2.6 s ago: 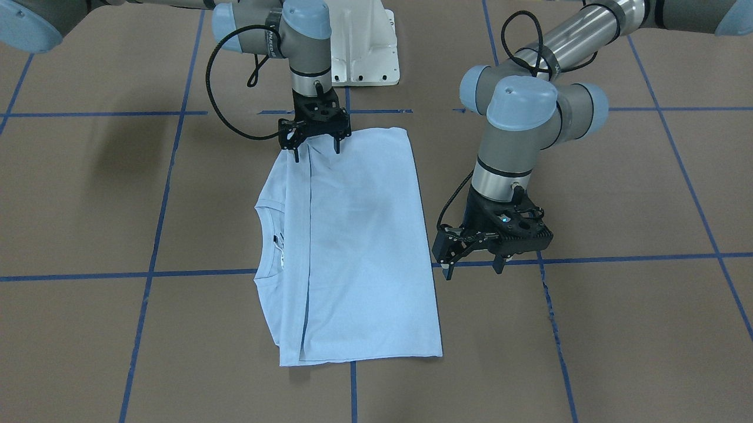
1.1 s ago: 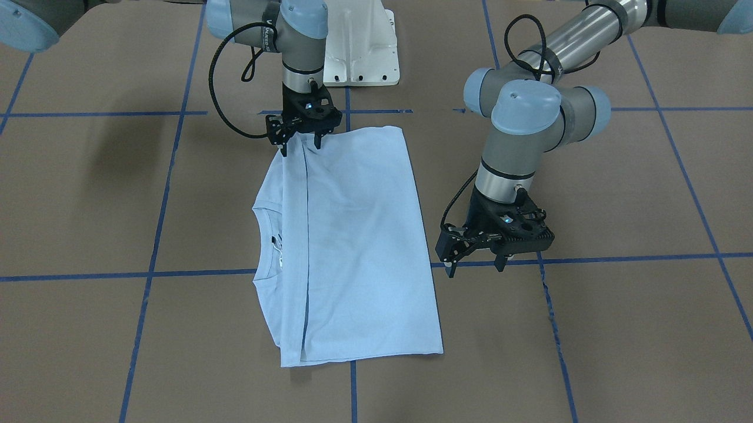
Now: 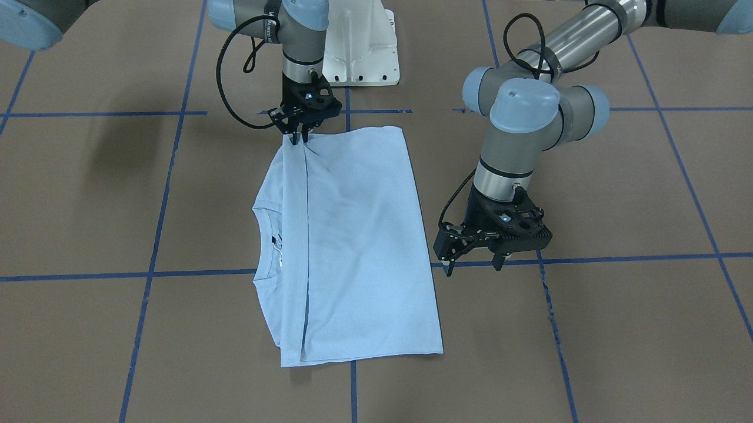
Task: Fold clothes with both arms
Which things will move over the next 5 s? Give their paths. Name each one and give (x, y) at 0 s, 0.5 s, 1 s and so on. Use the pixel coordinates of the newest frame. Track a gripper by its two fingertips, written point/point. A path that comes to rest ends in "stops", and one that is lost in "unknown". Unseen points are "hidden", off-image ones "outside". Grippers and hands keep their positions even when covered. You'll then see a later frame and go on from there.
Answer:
light blue T-shirt: (349, 249) (349, 249) (339, 244) (327, 238) stops
robot's left gripper: (494, 269)/(448, 273) (493, 268)/(447, 273) (492, 268)/(447, 273) (494, 269)/(449, 273) (494, 270)/(449, 274) (493, 270)/(447, 273) (485, 263)/(438, 264) (475, 254)/(427, 252) (469, 252)/(421, 249) stops
robot's right gripper: (305, 140)/(292, 143) (296, 144)/(295, 144) (285, 152)/(285, 152) (247, 140)/(247, 140) (243, 130)/(227, 130) (275, 153)/(234, 155) (287, 176)/(244, 179) (296, 195)/(255, 197) (286, 193)/(245, 195) (279, 188)/(240, 190) (269, 184)/(231, 185)

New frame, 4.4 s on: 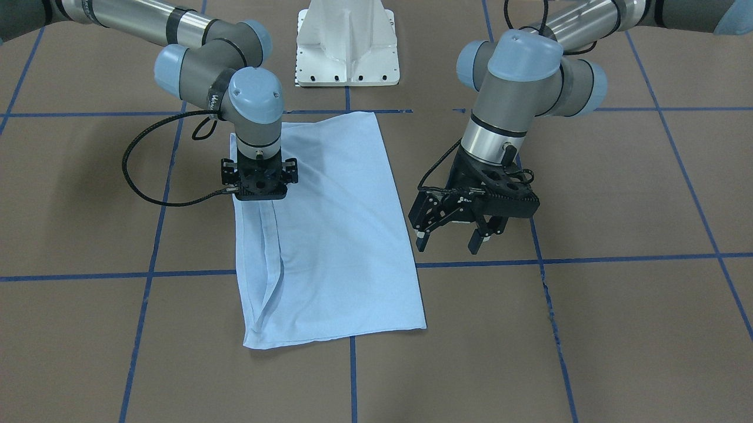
robot's right gripper: (281, 189)/(242, 190) (271, 186)/(232, 186) (266, 180)/(226, 181) (267, 179)/(228, 180) (267, 179)/(227, 180) (252, 185)/(212, 187) (242, 189)/(199, 192) (264, 168)/(223, 173) (267, 162)/(228, 168) (262, 166)/(223, 171) (256, 171)/(217, 177)

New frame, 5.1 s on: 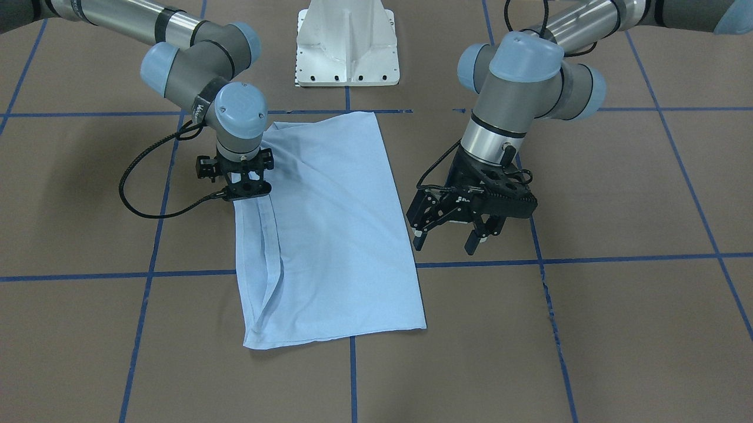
robot's left gripper: (466, 253)/(418, 248) (464, 253)/(416, 248) (464, 253)/(417, 248) (465, 253)/(418, 248) (466, 255)/(419, 251) (466, 255)/(419, 250) (464, 255)/(417, 250) (463, 255)/(416, 249) (465, 256)/(418, 251) (466, 259)/(419, 254) (435, 227)/(397, 231)
robot's right gripper: (254, 174)/(214, 179) (237, 187)/(196, 193) (227, 198)/(184, 205) (259, 214)/(217, 225) (263, 221)/(237, 229) (266, 216)/(247, 222) (261, 215)/(256, 216) (246, 221)/(246, 221) (226, 224)/(214, 228) (247, 237)/(204, 250) (261, 238)/(214, 251)

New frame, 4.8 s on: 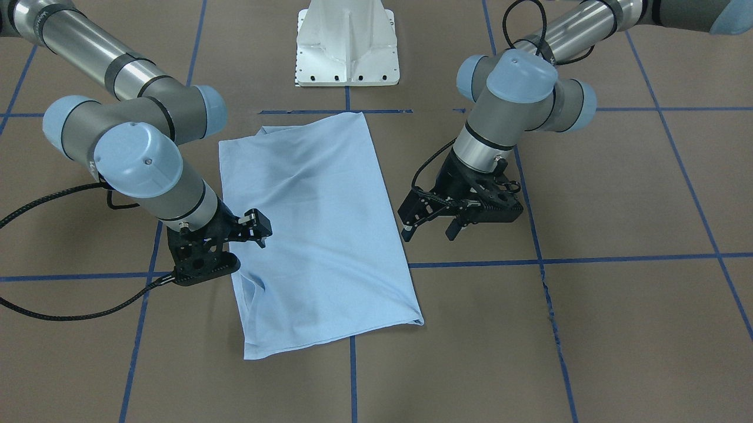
light blue T-shirt: (315, 237) (315, 237) (315, 237) (315, 237) (315, 237) (315, 237) (315, 237) (315, 237) (316, 238) (326, 253) (336, 267)
robot's left gripper: (447, 240)/(406, 240) (439, 249)/(400, 252) (440, 297)/(397, 299) (444, 322)/(404, 325) (440, 329)/(403, 332) (433, 326)/(397, 328) (427, 320)/(392, 322) (417, 318)/(395, 319) (405, 317)/(400, 317) (413, 327)/(412, 327) (434, 353)/(433, 353)
robot's right gripper: (261, 244)/(214, 258) (257, 229)/(210, 241) (250, 232)/(203, 243) (249, 234)/(201, 244) (246, 236)/(198, 246) (244, 237)/(196, 247) (244, 237)/(196, 247) (242, 238)/(195, 247) (241, 239)/(193, 248) (237, 242)/(188, 251) (234, 243)/(186, 252)

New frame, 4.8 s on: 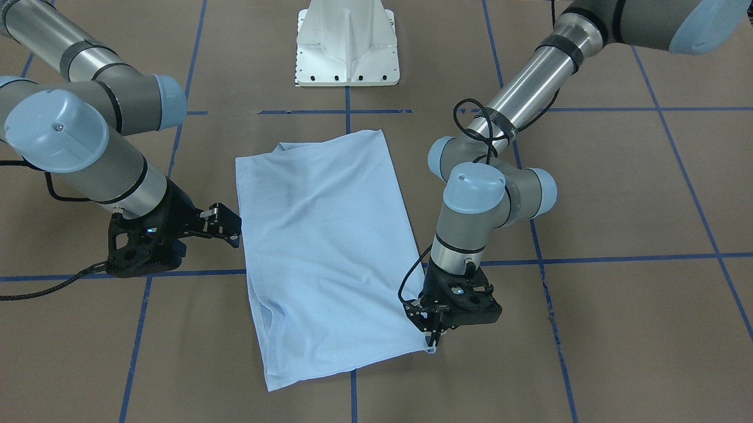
light blue T-shirt: (333, 262) (340, 276) stops
robot's left gripper: (432, 345)/(431, 345) (430, 373)/(428, 373) (460, 383)/(422, 387) (474, 325)/(427, 329) (450, 198)/(417, 207) (410, 147)/(385, 161) (412, 153)/(388, 168) (400, 155)/(384, 165) (397, 158)/(387, 164) (411, 151)/(384, 166) (412, 154)/(387, 169)
robot's right gripper: (236, 243)/(187, 251) (231, 245)/(182, 253) (229, 245)/(181, 253) (224, 220)/(177, 227) (219, 183)/(175, 190) (219, 175)/(175, 182) stops

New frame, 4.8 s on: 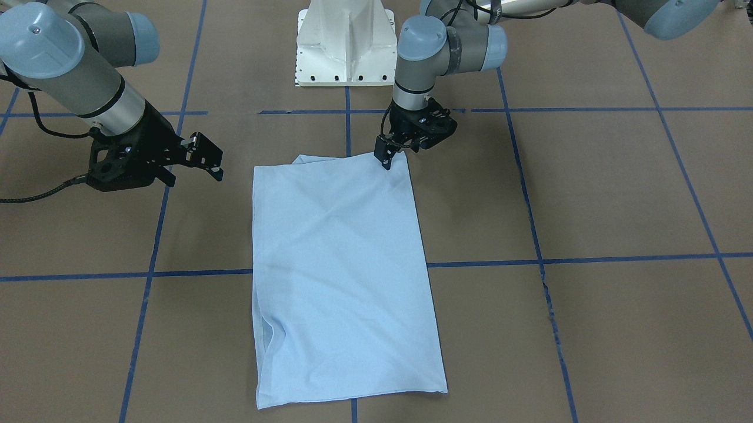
light blue T-shirt: (344, 282) (345, 278) (347, 274) (348, 270) stops
robot's left gripper: (413, 153)/(386, 168) (407, 156)/(388, 168) (396, 161)/(395, 162) (403, 144)/(402, 144) stops
robot's right gripper: (220, 177)/(177, 183) (220, 177)/(177, 183) (220, 177)/(177, 183) (240, 170)/(199, 172) (291, 150)/(255, 143) (309, 145)/(275, 136) (314, 155)/(280, 145) (310, 162)/(277, 151) (310, 164)/(277, 153) (305, 163)/(288, 157) (299, 160)/(296, 159)

